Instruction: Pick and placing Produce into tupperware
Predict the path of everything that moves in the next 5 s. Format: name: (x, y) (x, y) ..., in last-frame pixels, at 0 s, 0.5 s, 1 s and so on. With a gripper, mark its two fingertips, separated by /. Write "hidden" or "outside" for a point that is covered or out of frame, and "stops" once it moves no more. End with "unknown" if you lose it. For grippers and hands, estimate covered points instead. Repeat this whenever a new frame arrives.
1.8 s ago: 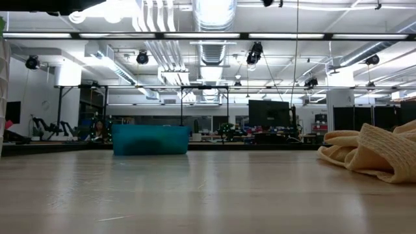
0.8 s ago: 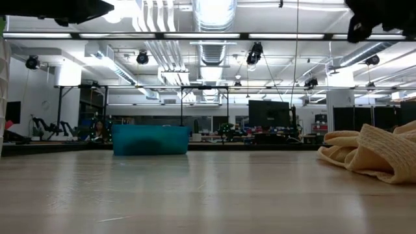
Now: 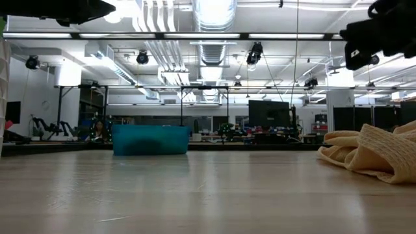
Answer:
robot's left gripper: (111, 4)/(117, 0) (111, 4)/(117, 0) (119, 1)/outside (128, 14)/(128, 12) (117, 24)/(117, 24) (103, 29)/(103, 29) (106, 48)/(106, 48) (105, 47)/(105, 47) (104, 46)/(104, 46) stops
robot's right gripper: (345, 28)/(341, 32) (334, 53)/(334, 53) (334, 55)/(334, 55) (334, 55)/(334, 55) (329, 58)/(329, 58) (330, 58)/(330, 58) (330, 58)/(330, 58) (329, 60)/(329, 60) (327, 60)/(327, 60) (327, 63)/(327, 63) (329, 62)/(329, 62)

